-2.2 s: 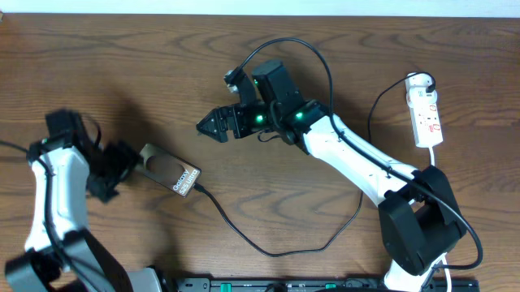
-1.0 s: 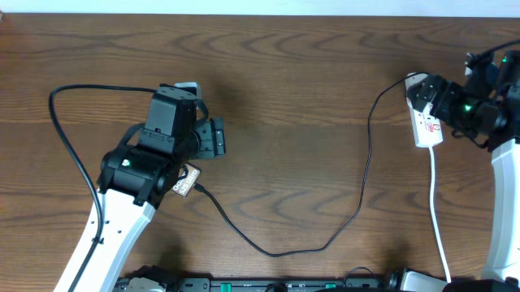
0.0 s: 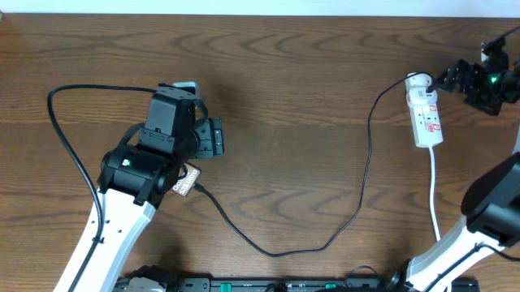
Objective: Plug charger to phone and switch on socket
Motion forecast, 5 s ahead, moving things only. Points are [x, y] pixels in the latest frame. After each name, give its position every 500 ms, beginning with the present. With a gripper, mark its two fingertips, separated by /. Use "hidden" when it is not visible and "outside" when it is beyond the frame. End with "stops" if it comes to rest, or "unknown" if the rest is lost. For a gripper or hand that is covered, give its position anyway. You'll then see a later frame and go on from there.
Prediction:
robot's left gripper: [182, 128]/[219, 127] [182, 128]/[219, 127] [182, 128]/[219, 127] [182, 128]/[219, 127] [182, 128]/[219, 127] [182, 128]/[219, 127] [182, 128]/[219, 127] [182, 128]/[219, 127] [182, 128]/[219, 127] [178, 129]/[215, 129] [144, 124]/[183, 127]
robot's right gripper: [434, 82]/[465, 98] [414, 97]/[440, 110] [411, 94]/[435, 106] [409, 93]/[432, 106] [407, 94]/[431, 106] [405, 97]/[430, 109] [427, 91]/[458, 109] [468, 72]/[510, 94] stops

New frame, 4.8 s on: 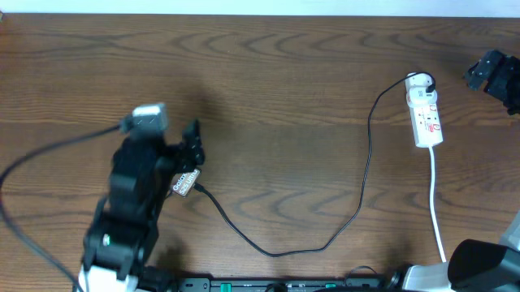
robot's left gripper: [157, 123]/[194, 120] [137, 147]/[173, 150] [131, 168]/[164, 163] stops
robot's right gripper: [469, 72]/[511, 95] [469, 72]/[511, 95] [469, 72]/[511, 95] [469, 72]/[511, 95] [469, 72]/[511, 95] [470, 73]/[512, 96] [428, 40]/[480, 45] [390, 119]/[439, 115] [380, 157]/[425, 154] [381, 164]/[425, 166] [382, 165]/[428, 166]

